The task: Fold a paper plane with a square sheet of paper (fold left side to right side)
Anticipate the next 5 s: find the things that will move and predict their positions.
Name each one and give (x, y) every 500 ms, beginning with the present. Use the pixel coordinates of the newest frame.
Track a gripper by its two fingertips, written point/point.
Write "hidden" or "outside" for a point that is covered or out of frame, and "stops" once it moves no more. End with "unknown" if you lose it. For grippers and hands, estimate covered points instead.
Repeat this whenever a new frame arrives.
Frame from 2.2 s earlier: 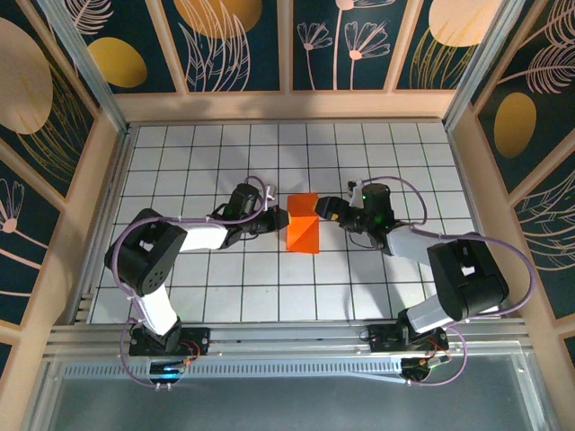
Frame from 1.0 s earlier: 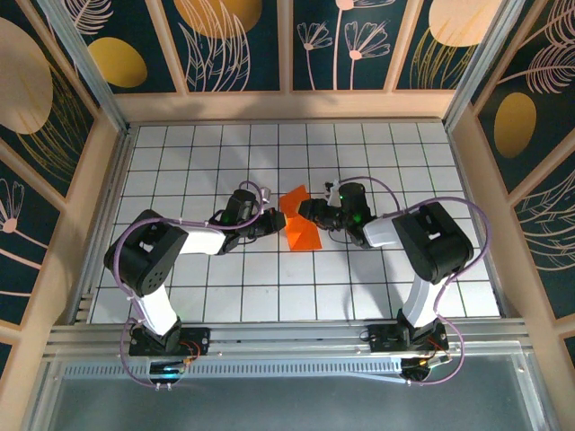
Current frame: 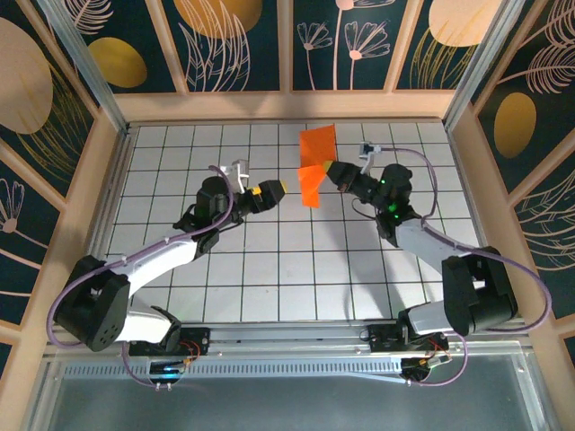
orange paper sheet: (316, 163) (317, 159) (316, 160) (315, 162) (309, 166) (293, 175) (275, 194) (269, 215) (279, 223) (285, 227) (285, 227)
robot's left gripper: (265, 190)/(284, 185) (295, 185)/(302, 179) (308, 180)/(311, 176) (307, 180)/(309, 178) (305, 181)/(305, 181) (284, 188)/(284, 188) (271, 213)/(271, 214) (266, 226)/(266, 226) (282, 237)/(287, 238) (292, 234)/(306, 236) (274, 212)/(289, 209)
robot's right gripper: (324, 164)/(324, 164) (327, 154)/(327, 154) (324, 157)/(324, 157) (323, 158)/(323, 158) (326, 162)/(330, 165) (354, 177)/(375, 187) (367, 179)/(395, 193) (369, 181)/(396, 195) (368, 182)/(395, 196) (365, 183)/(392, 197) (334, 204)/(345, 209)

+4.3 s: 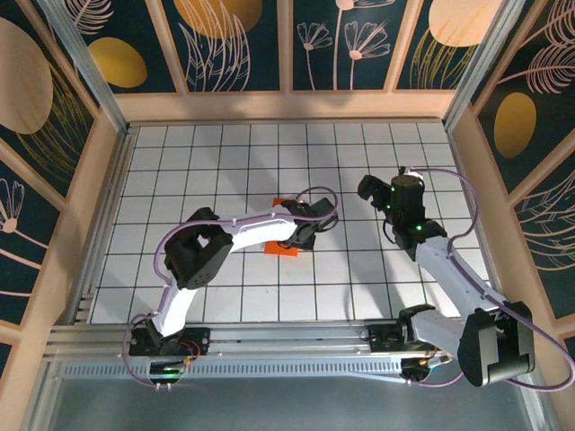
robot's left gripper: (287, 236)/(299, 239) (286, 222)/(302, 221) (251, 212)/(263, 205) (249, 211)/(261, 203) (248, 211)/(260, 203) (259, 226)/(268, 221) (268, 230)/(275, 226) (270, 230)/(276, 227) (274, 230)/(278, 228) (276, 228)/(276, 228) (278, 227)/(278, 227)
robot's right gripper: (368, 182)/(395, 196) (354, 192)/(371, 201) (302, 224)/(308, 226) (294, 225)/(294, 225) (298, 231)/(298, 231) (299, 229)/(299, 230) (299, 229)/(299, 230) (301, 227)/(302, 227) (301, 227)/(301, 228) (302, 221)/(308, 222) (291, 241)/(309, 233)

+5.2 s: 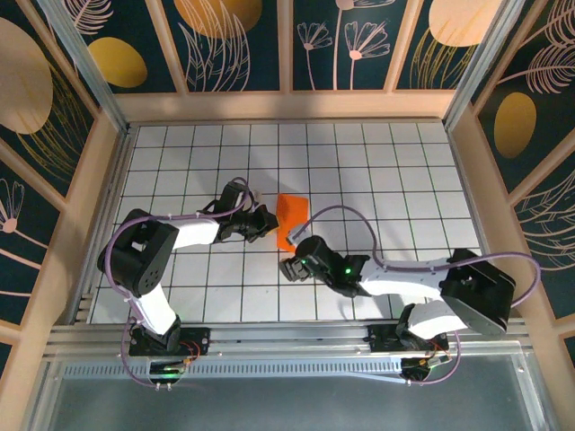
robot's left gripper: (279, 226)/(279, 226) (277, 230)/(277, 230) (276, 230)/(277, 229) (262, 216)/(268, 211) (280, 212)/(282, 210) (284, 221)/(286, 220) stops
robot's right gripper: (285, 260)/(305, 246) (278, 256)/(296, 240) (284, 246)/(287, 244) (291, 248)/(291, 248) (290, 254)/(290, 254) (292, 257)/(292, 257) (294, 253)/(295, 253) (302, 248)/(302, 247) stops

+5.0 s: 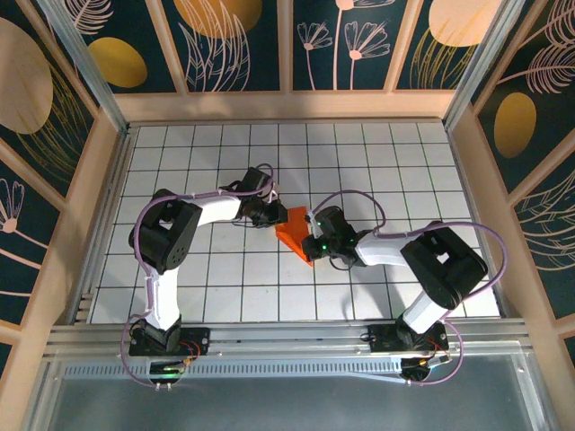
robot's left gripper: (282, 221)/(285, 220) (278, 207)/(281, 206) (281, 235)/(282, 235) (288, 240)/(289, 239) (287, 241)/(288, 241) stops
robot's right gripper: (304, 246)/(304, 246) (303, 245)/(304, 245) (301, 245)/(301, 245) (299, 245)/(299, 245) (299, 245)/(299, 244) (299, 244)/(299, 244) (298, 244)/(299, 244) (298, 242)/(304, 241) (302, 236)/(304, 236) (298, 257)/(298, 257) (299, 258)/(299, 258)

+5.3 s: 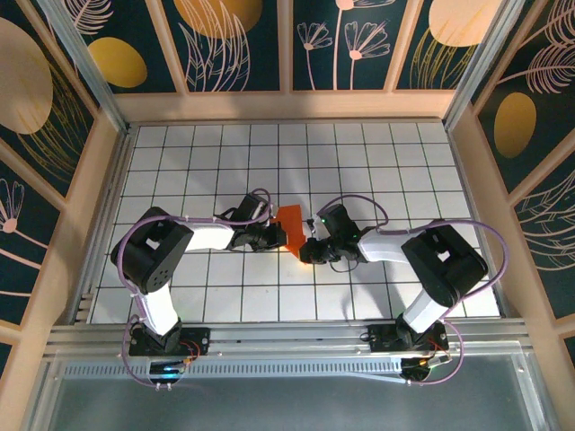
robot's left gripper: (285, 242)/(285, 242) (285, 242)/(285, 242) (282, 241)/(282, 241) (293, 250)/(293, 249) (293, 249)/(293, 249) (291, 248)/(292, 248) (279, 238)/(279, 238) (261, 228)/(261, 228) (256, 223)/(256, 223) (281, 237)/(281, 237) (282, 237)/(282, 237)

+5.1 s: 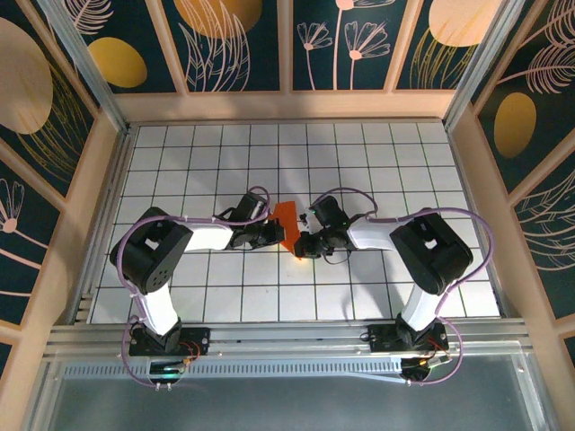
orange paper sheet: (282, 225) (282, 225) (282, 225) (282, 225) (286, 216) (290, 207) (295, 198) stops
robot's left gripper: (282, 237)/(282, 237) (282, 236)/(282, 236) (282, 236)/(282, 236) (282, 236)/(282, 236) (282, 236)/(282, 236) (294, 216)/(295, 216) (283, 200)/(290, 198) (265, 197)/(275, 193) (265, 195)/(275, 189) (270, 193)/(279, 187) (276, 192)/(284, 187)
robot's right gripper: (296, 255)/(296, 255) (299, 261)/(299, 261) (297, 257)/(297, 257) (297, 258)/(297, 258) (301, 262)/(301, 262) (319, 235)/(321, 236) (316, 202)/(326, 203) (303, 204)/(313, 203) (305, 204)/(306, 204) stops

